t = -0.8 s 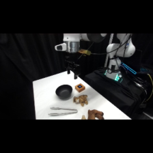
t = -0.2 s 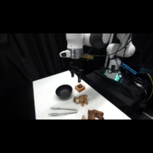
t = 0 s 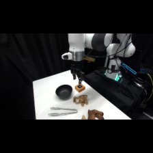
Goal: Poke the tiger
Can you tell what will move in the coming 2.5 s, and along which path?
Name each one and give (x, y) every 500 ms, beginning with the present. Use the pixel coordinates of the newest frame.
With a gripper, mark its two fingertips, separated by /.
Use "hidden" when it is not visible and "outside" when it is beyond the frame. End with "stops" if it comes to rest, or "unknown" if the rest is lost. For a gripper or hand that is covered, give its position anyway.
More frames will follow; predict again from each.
black robot gripper: (74, 79)/(80, 84) (76, 87)/(78, 88) (78, 93)/(79, 94) (80, 99)/(81, 99) (80, 100)/(81, 101) (80, 94)/(80, 95)

